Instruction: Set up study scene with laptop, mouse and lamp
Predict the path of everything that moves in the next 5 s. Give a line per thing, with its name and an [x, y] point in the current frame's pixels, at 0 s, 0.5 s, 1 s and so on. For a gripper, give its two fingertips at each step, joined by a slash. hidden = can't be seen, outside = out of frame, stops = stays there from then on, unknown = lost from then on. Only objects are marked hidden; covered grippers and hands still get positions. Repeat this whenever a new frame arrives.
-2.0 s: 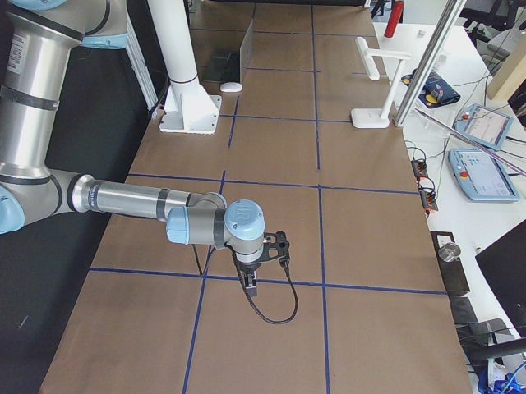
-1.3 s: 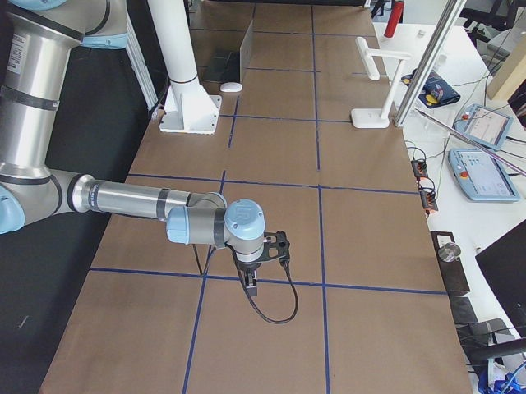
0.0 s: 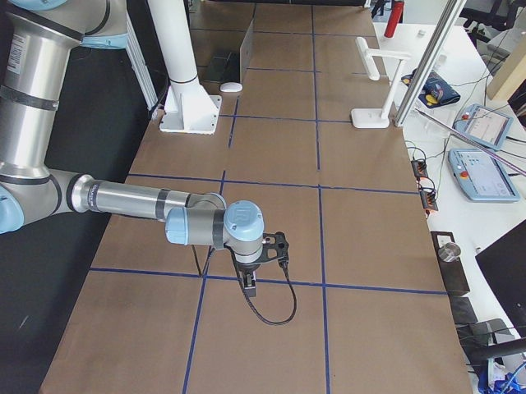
grey open laptop: [233, 59] [233, 59] [233, 59] [233, 59] [233, 59] [234, 60] [242, 60] [252, 61] [262, 63] [284, 69] [300, 77]
robot's left gripper: [294, 3]/[282, 7] [278, 17]/[262, 17] [260, 31]/[243, 27] [255, 36]/[239, 31] [253, 40]/[239, 36] [250, 40]/[247, 39] [259, 31]/[259, 31] [266, 29]/[265, 29] [280, 30]/[279, 30] [299, 34]/[298, 34] [318, 40]/[317, 40]

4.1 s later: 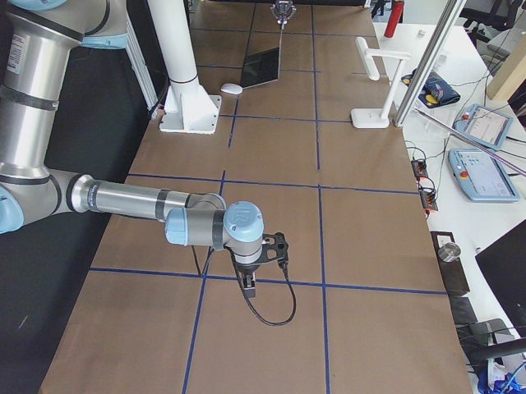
grey open laptop: [265, 63] [292, 71] [303, 79] [315, 86] [323, 97] [327, 101] stops
robot's left gripper: [285, 31]/[284, 31] [305, 36]/[304, 36] [322, 42]/[321, 42] [334, 51]/[333, 51] [341, 66]/[340, 66] [345, 69]/[342, 70] [345, 66]/[338, 68] [333, 58]/[324, 60] [325, 48]/[315, 51] [321, 37]/[310, 40] [315, 25]/[299, 29]

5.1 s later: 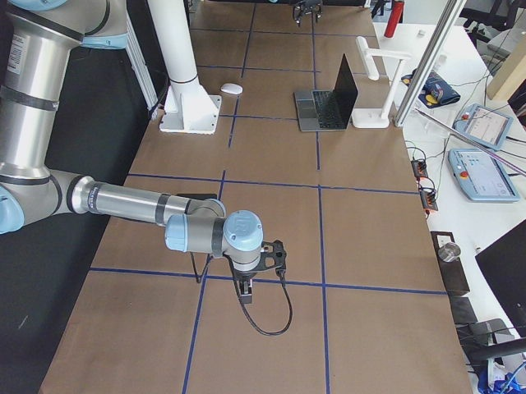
robot's left gripper: [314, 22]/[298, 26] [309, 7]/[297, 13] outside/[289, 6] outside/[287, 6] stops
robot's right gripper: [245, 267]/[247, 296] [248, 263]/[250, 292] [252, 245]/[254, 274] [242, 225]/[243, 252] [229, 211]/[230, 236] [224, 203]/[221, 226] [215, 211]/[212, 232] [208, 214]/[205, 232] [205, 223]/[204, 223] [206, 219]/[205, 221] [206, 214]/[205, 226]

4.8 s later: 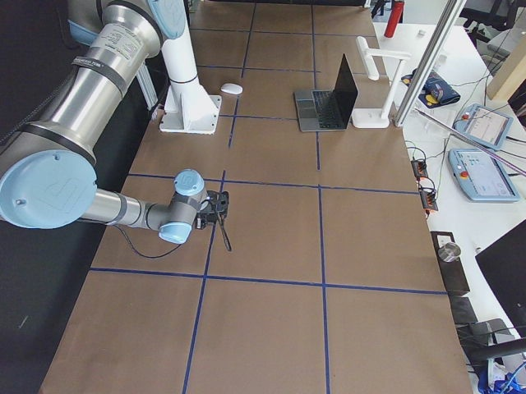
black mouse pad: [196, 209] [196, 209] [196, 209] [200, 206] [216, 197] [250, 177] [284, 157] [310, 145] [320, 144] [324, 146] [326, 148]
robot's right gripper: [207, 214]/[205, 225] [206, 215]/[204, 227] [207, 218]/[206, 225] [211, 217]/[211, 217] [232, 206]/[232, 207] [263, 189]/[263, 190] [296, 161]/[296, 161] [322, 147]/[322, 147] [333, 143]/[333, 144] [333, 153]/[333, 153] [332, 153]/[331, 162]

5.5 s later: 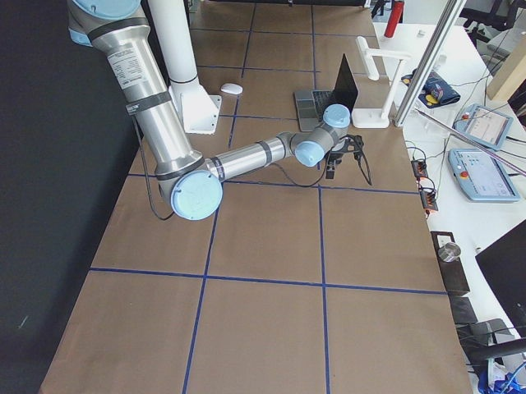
robot's left gripper: outside/[288, 6] [291, 14]/[282, 20] [284, 31]/[277, 38] [274, 46]/[267, 52] [257, 61]/[251, 69] [242, 72]/[236, 81] [231, 78]/[225, 87] [230, 81]/[223, 90] [230, 85]/[223, 94] [230, 88]/[225, 95] [233, 86]/[228, 92]
robot's right gripper: [329, 159]/[328, 178] [312, 195]/[315, 216] [287, 233]/[292, 257] [267, 250]/[270, 277] [260, 254]/[262, 283] stops

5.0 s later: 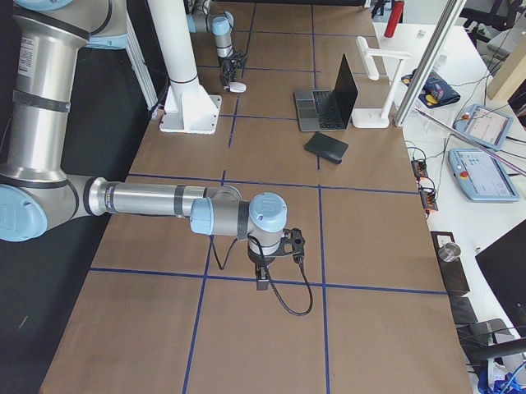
white computer mouse: [235, 87] [252, 91] [268, 94] [285, 108] [303, 126] [314, 139] [316, 142] stops
robot's left gripper: [232, 86]/[228, 92] [244, 81]/[240, 87] [262, 88]/[258, 95] [283, 107]/[281, 115] [302, 127]/[302, 136] [311, 137]/[312, 146] [312, 137]/[314, 148] [307, 138]/[309, 150] [302, 134]/[302, 147] [295, 118]/[291, 131] [287, 91]/[279, 102]

